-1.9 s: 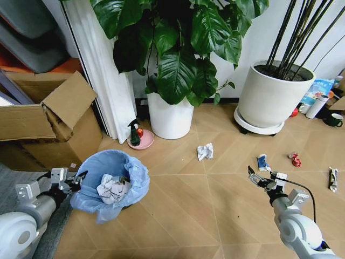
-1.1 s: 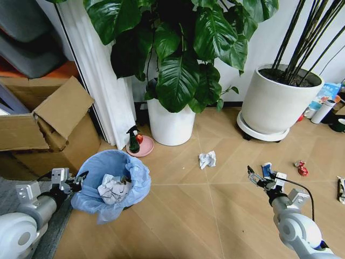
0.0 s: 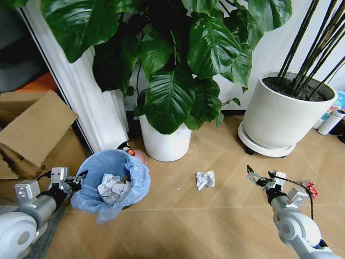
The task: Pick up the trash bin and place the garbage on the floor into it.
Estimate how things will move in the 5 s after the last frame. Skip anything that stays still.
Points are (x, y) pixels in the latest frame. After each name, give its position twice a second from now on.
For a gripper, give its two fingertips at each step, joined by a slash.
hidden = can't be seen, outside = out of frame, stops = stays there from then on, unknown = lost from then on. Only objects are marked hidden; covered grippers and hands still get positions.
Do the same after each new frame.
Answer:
trash bin with blue liner: (111, 182) (112, 182) (112, 182) (110, 184) (110, 185) (110, 185) (111, 185) (115, 187) (125, 190) (128, 190) (130, 189)
crumpled white paper: (205, 180) (202, 188) (201, 187) (201, 187) (201, 187) (201, 187) (200, 187) (194, 179) (183, 159) (152, 159) (136, 171)
blue and white wrapper: (274, 193) (272, 202) hidden (271, 202) (271, 202) (271, 202) (271, 202) (271, 202) (271, 202) hidden hidden
crushed red can: (310, 189) (311, 197) stops
robot's left gripper: (86, 172)/(86, 172) (87, 172)/(87, 172) (87, 172)/(87, 172) (86, 175)/(86, 175) (85, 175)/(85, 175) (85, 174)/(85, 174) (86, 175)/(86, 175) (88, 176)/(88, 176) (102, 177)/(102, 177) (106, 177)/(106, 177) (108, 177)/(108, 177)
robot's right gripper: (267, 171)/(249, 166) (267, 176)/(248, 171) (258, 181)/(240, 182) (232, 178)/(218, 184) (219, 178)/(206, 184) (206, 180)/(197, 185) (203, 182)/(201, 183) (206, 178)/(206, 178) (192, 151)/(192, 151) (156, 147)/(156, 148) (139, 163)/(139, 163)

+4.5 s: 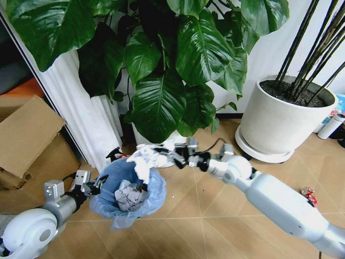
trash bin with blue liner: (128, 189) (130, 189) (130, 191) (129, 196) (128, 199) (128, 195) (128, 192) (127, 190) (125, 189) (123, 188) (128, 189)
crumpled white paper: (149, 160) (135, 172) (132, 175) (132, 194) (134, 198) (135, 193) (134, 191) (133, 188) (131, 187) (129, 187) (134, 188)
blue and white wrapper: hidden hidden hidden hidden hidden hidden hidden (271, 202) (271, 202) (270, 202) (240, 184)
robot's left gripper: (106, 177)/(106, 177) (108, 176)/(108, 176) (109, 178)/(110, 178) (107, 182)/(107, 182) (108, 185)/(108, 185) (107, 182)/(107, 182) (105, 178)/(105, 178) (105, 177)/(105, 177) (102, 176)/(102, 176) stops
robot's right gripper: (154, 148)/(154, 149) (138, 163)/(138, 163) (134, 162)/(133, 167) (143, 157)/(139, 172) (150, 153)/(146, 172) (214, 157)/(201, 164) (256, 180)/(239, 184) (289, 200)/(268, 196) (281, 205)/(262, 202) (273, 204)/(264, 202) (266, 200)/(266, 200)

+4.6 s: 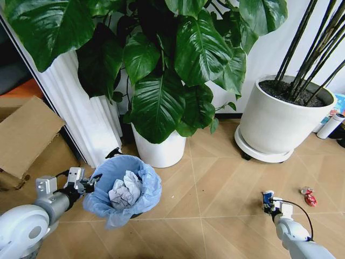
trash bin with blue liner: (122, 188) (128, 190) (134, 192) (139, 191) (142, 188) (144, 185) (138, 184) (136, 182) stops
crumpled white paper: (129, 187) (135, 188) (140, 190) (145, 190) (148, 188) (150, 185) (144, 185) (141, 182) stops
blue and white wrapper: (270, 202) (236, 182) (202, 162) (175, 156) (159, 173) (144, 190) (134, 196) stops
crushed red can: (308, 196) (308, 196) (308, 196) (308, 196) (308, 196) (308, 196) (308, 196) (305, 196) (299, 196) (287, 197) (272, 197)
long black and white wrapper: hidden hidden hidden hidden hidden hidden hidden hidden (343, 224) (332, 224) (317, 225)
robot's left gripper: (100, 176)/(100, 176) (102, 176)/(102, 176) (108, 179)/(108, 179) (120, 175)/(120, 175) (127, 172)/(127, 172) (124, 172)/(124, 172) (116, 174)/(116, 174) (113, 170)/(113, 170) stops
robot's right gripper: (272, 203)/(264, 202) (264, 197)/(264, 197) (228, 167)/(228, 167) (177, 156)/(177, 157) (155, 158)/(155, 158) (154, 162)/(152, 171) (226, 156)/(212, 162) (262, 182)/(245, 181) (261, 190)/(245, 189) (260, 191)/(244, 190) (262, 193)/(246, 191)

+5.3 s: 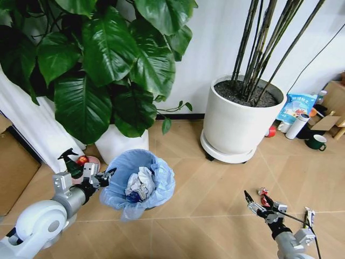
crushed red can: (264, 197) (248, 198) (233, 199) (219, 200) (208, 200) stops
long black and white wrapper: (308, 226) (289, 227) (273, 228) (257, 229) (245, 229) (246, 230) (246, 230) (247, 230) (252, 207) (225, 162) (178, 142)
robot's right gripper: (262, 194)/(246, 192) (266, 202)/(250, 199) (282, 210)/(263, 205) (279, 210)/(261, 206) (268, 223)/(250, 216) (260, 228)/(242, 219) (253, 230)/(242, 224) (248, 231)/(246, 229) (254, 226)/(254, 226) (229, 160)/(229, 160) (178, 146)/(178, 146)

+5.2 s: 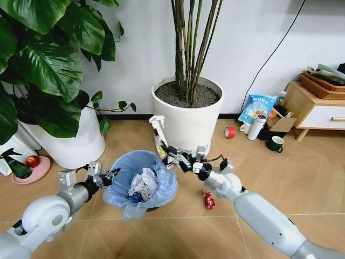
trash bin with blue liner: (140, 181) (141, 179) (143, 177) (142, 176) stops
crumpled white paper: (146, 182) (147, 179) (148, 178) (146, 177) stops
blue and white wrapper: (136, 195) (137, 193) (138, 191) (137, 190) stops
crushed red can: (209, 200) (209, 200) (209, 200) (209, 200) (209, 200) (209, 200) (209, 200) (209, 200) (209, 199) (210, 198) (206, 175)
long black and white wrapper: (161, 142) (151, 147) (140, 166) (137, 170) stops
robot's left gripper: (118, 170)/(118, 170) (119, 167)/(119, 167) (120, 166)/(120, 166) (120, 164)/(120, 164) (117, 164)/(117, 164) (116, 164)/(116, 164) (115, 163)/(116, 163) (116, 163)/(116, 163) (115, 163)/(115, 163) (116, 163)/(116, 163) (116, 166)/(116, 166)
robot's right gripper: (165, 147)/(165, 147) (154, 152)/(154, 152) (157, 154)/(156, 160) (166, 146)/(162, 161) (214, 167)/(201, 170) (214, 180)/(201, 183) (212, 185)/(199, 188) (211, 189)/(197, 193) (209, 190)/(200, 193) (206, 191)/(203, 192) (207, 170)/(204, 171)

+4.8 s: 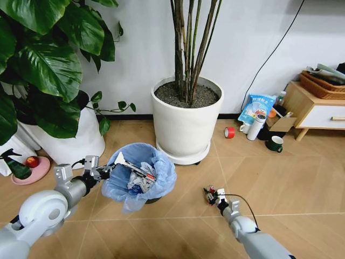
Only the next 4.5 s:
trash bin with blue liner: (139, 174) (139, 178) (140, 177) (141, 175) (142, 174) (136, 174) (126, 175) (117, 175) (114, 178) (108, 178)
crumpled white paper: (144, 175) (144, 179) (145, 178) (146, 176) (146, 175) (140, 175) (130, 174) (121, 173) (116, 174) (111, 174)
blue and white wrapper: (135, 188) (135, 192) (136, 191) (138, 188) (138, 187) (131, 187) (121, 187) (113, 187) (110, 189) (106, 188)
crushed red can: (211, 195) (198, 146) (164, 143) (148, 151) (145, 176) (138, 188) (129, 188) (121, 189) (119, 190) (114, 189)
long black and white wrapper: (135, 168) (136, 172) (137, 171) (138, 169) (139, 169) (133, 169) (122, 169) (113, 170) (109, 171) (103, 172)
robot's left gripper: (116, 164)/(116, 164) (117, 167)/(117, 167) (117, 166)/(117, 166) (119, 163)/(119, 163) (121, 163)/(121, 163) (117, 166)/(117, 166) (104, 167)/(104, 167) (92, 166)/(92, 166) (87, 172)/(87, 172) (78, 171)/(78, 171)
robot's right gripper: (208, 188)/(204, 189) (195, 140)/(193, 142) (155, 120)/(154, 123) (137, 146)/(136, 151) (139, 147)/(137, 159) (192, 133)/(180, 139) (259, 157)/(244, 157) (286, 175)/(266, 174) (290, 185)/(269, 185) (289, 185)/(268, 184)

